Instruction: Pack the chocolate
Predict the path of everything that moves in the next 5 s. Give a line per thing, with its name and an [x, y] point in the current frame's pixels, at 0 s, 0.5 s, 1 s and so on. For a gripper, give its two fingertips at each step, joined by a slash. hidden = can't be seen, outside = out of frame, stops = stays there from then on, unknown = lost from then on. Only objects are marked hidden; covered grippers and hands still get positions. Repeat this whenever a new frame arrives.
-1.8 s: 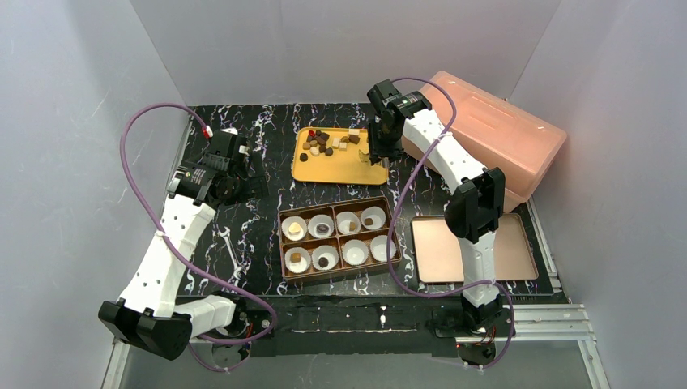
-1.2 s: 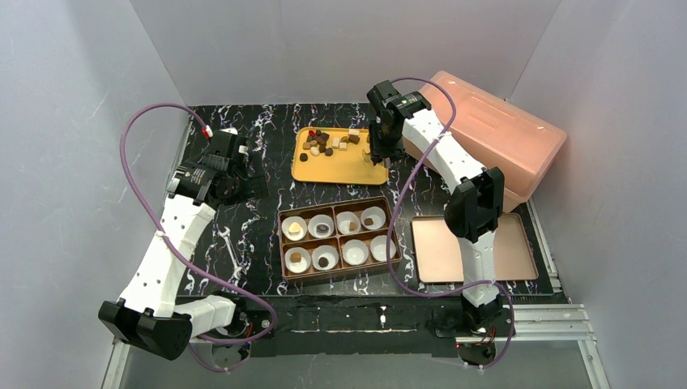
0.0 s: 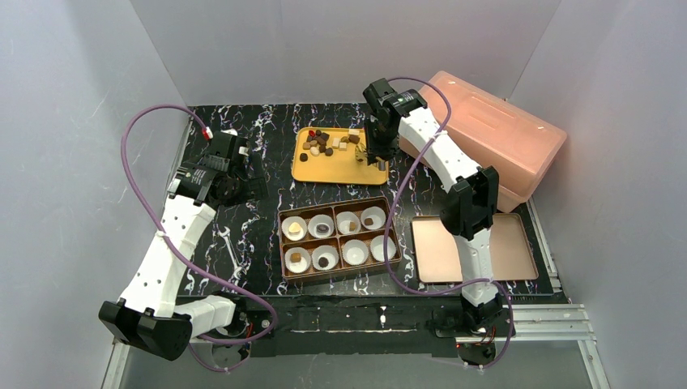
metal tongs: [371, 159] [367, 169] [362, 180] [360, 195] [378, 236] [381, 249] [379, 248] [377, 246] [373, 215] [375, 168] [379, 148]
brown oval chocolate: [361, 154] [351, 162] [342, 170] [335, 183] [347, 226] [353, 245] [354, 247] [353, 252] stops
robot's right gripper: [369, 163]/[378, 163] [370, 159]/[379, 159] [369, 160]/[379, 160] [367, 203]/[376, 202] [384, 245]/[393, 242] [386, 257]/[395, 254] [382, 254]/[393, 251] [381, 255]/[394, 251] [372, 219]/[386, 215] [370, 166]/[385, 165] [378, 153]/[391, 152]

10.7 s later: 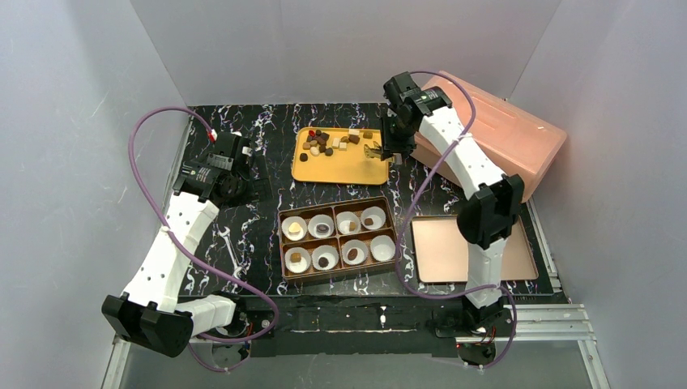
metal tongs: [383, 155] [382, 169] [397, 200] [409, 234] [410, 240] [410, 244] [407, 236] [397, 214] [377, 191] [349, 164] [310, 157]
dark chocolate piece: [370, 150] [362, 163] [370, 192] [378, 231] [381, 238] [383, 244] stops
robot's left gripper: [230, 199]/[265, 194] [230, 202]/[265, 196] [233, 200]/[267, 195] [234, 199]/[268, 194] [234, 200]/[268, 195] [234, 198]/[268, 193] [234, 197]/[268, 192] [233, 194]/[267, 190] [231, 191]/[266, 187] [230, 184]/[266, 179] [227, 184]/[262, 175]
robot's right gripper: [383, 158]/[393, 158] [382, 173]/[393, 173] [402, 207]/[413, 207] [413, 245]/[424, 245] [412, 249]/[424, 248] [411, 248]/[425, 248] [408, 239]/[422, 239] [395, 215]/[408, 214] [381, 198]/[393, 197] [337, 162]/[349, 162] [299, 159]/[310, 158]

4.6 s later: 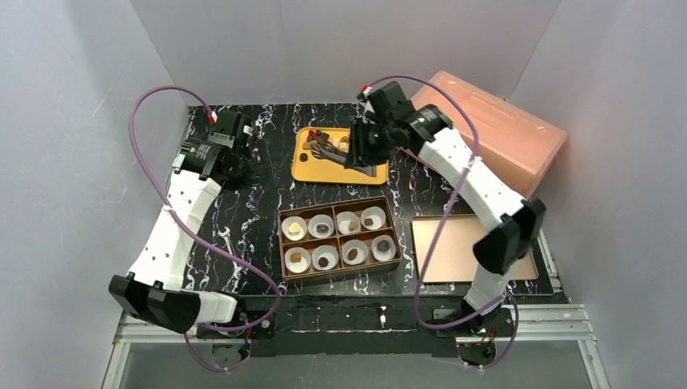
metal tongs: [343, 159] [302, 156] [282, 171] [278, 178] [274, 183] stops
robot's left gripper: [230, 186]/[266, 180] [227, 184]/[263, 175] [223, 194]/[259, 184] [225, 198]/[261, 188] [222, 195]/[258, 185] [218, 186]/[255, 175] [233, 200]/[267, 191] [236, 199]/[270, 191] [236, 200]/[270, 192] stops
robot's right gripper: [344, 165]/[356, 165] [302, 158]/[313, 158] [279, 174]/[292, 172] [270, 185]/[288, 180] [263, 181]/[286, 173] [284, 136]/[312, 132] [377, 196]/[401, 198] [412, 249]/[429, 251] [409, 250]/[420, 252] [412, 254]/[417, 254] [415, 252]/[418, 252]

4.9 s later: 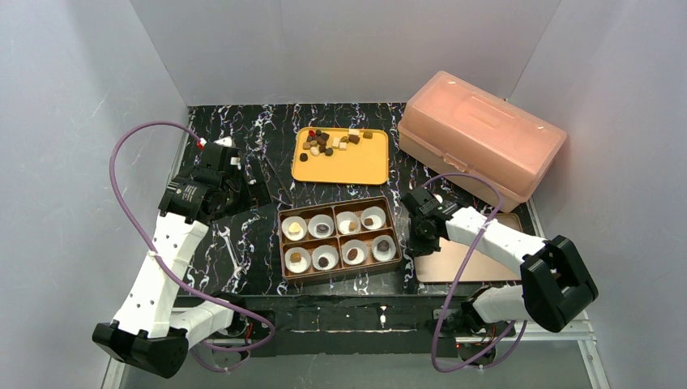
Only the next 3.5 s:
flat rose-gold box lid: [472, 248] [472, 251] [471, 254] [471, 252] [430, 175] [351, 112] [357, 93] [364, 88]
robot's left gripper: [234, 205]/[268, 196] [234, 205]/[268, 196] [235, 205]/[269, 197] [239, 203]/[273, 195] [255, 181]/[287, 174] [286, 128]/[308, 126] [299, 98]/[304, 106] [306, 87]/[302, 93]
robot's right gripper: [415, 253]/[417, 253] [412, 251]/[420, 252] [414, 253]/[414, 253] [422, 232]/[422, 232] [388, 153]/[388, 153] [338, 108]/[338, 108] [361, 100]/[361, 100] [378, 103]/[378, 103]

